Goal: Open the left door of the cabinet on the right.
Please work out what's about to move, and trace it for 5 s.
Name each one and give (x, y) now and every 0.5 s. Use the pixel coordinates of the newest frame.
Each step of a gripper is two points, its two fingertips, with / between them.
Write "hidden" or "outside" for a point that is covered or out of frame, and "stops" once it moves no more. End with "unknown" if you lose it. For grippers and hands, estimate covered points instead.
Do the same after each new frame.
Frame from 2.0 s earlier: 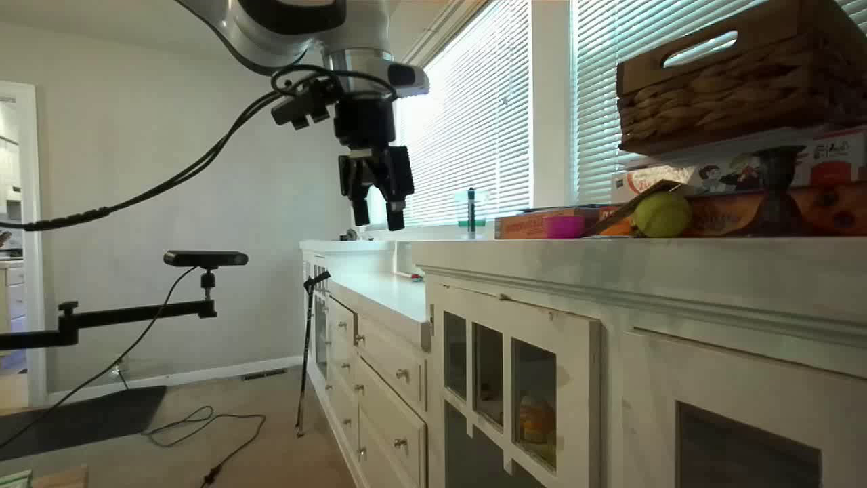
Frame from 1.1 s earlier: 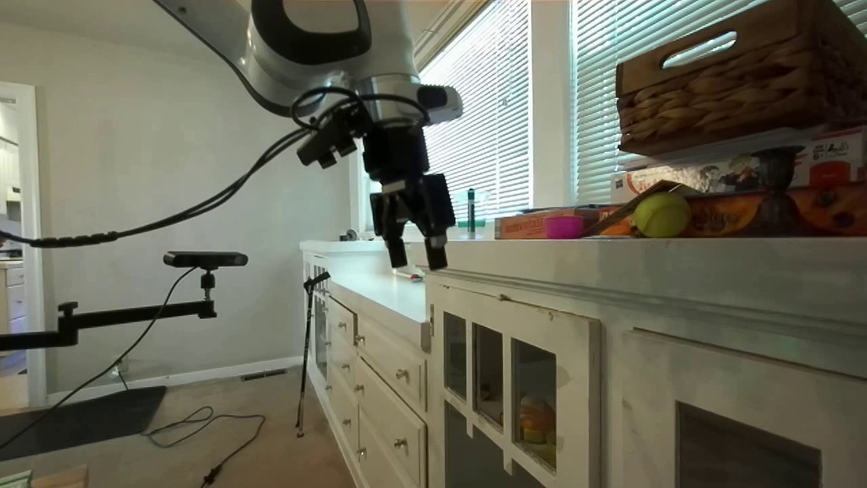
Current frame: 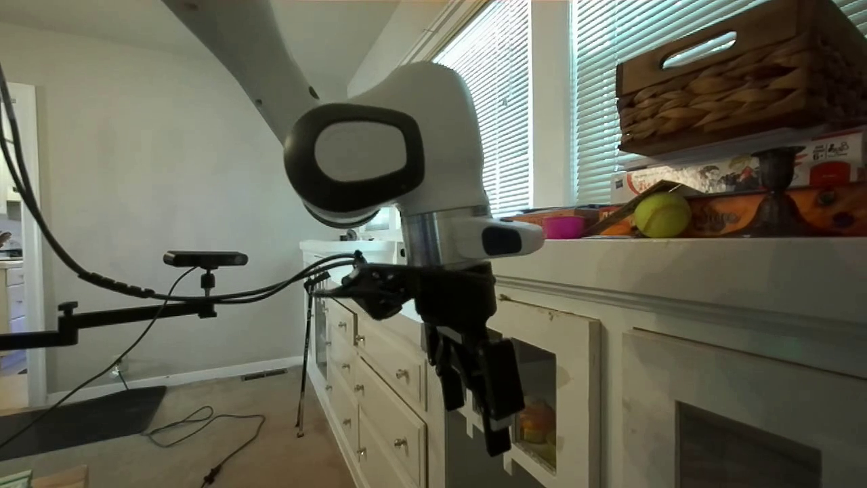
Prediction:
gripper: (499, 449)/(457, 410) outside/(448, 468) outside outside outside outside outside outside outside outside outside

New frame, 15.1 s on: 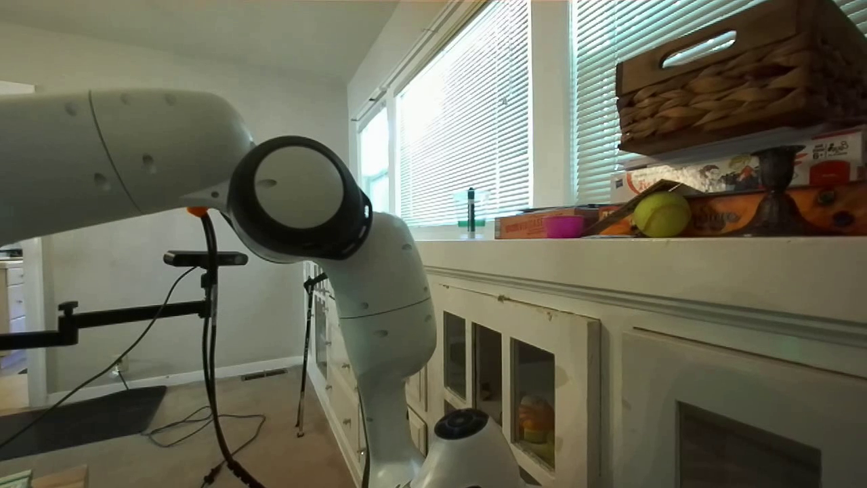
white glass-paned cabinet door: (513, 400) (513, 400) (508, 400) (498, 400) (489, 401) (478, 401) (468, 401) (445, 402) (420, 403) (398, 404) (381, 404)

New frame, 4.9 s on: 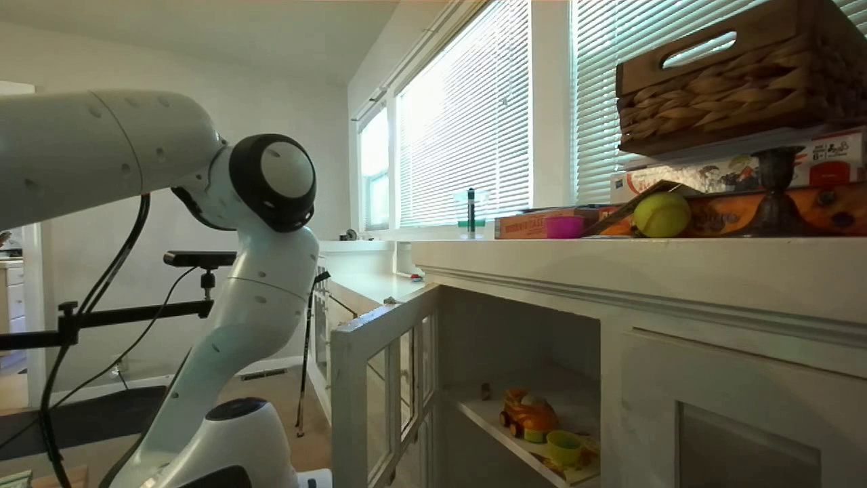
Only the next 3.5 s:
gripper: outside outside (333, 485)/(300, 485) (367, 443)/(327, 445) (372, 401)/(333, 404) (370, 363)/(331, 368) (374, 305)/(336, 312) (397, 257)/(360, 265)

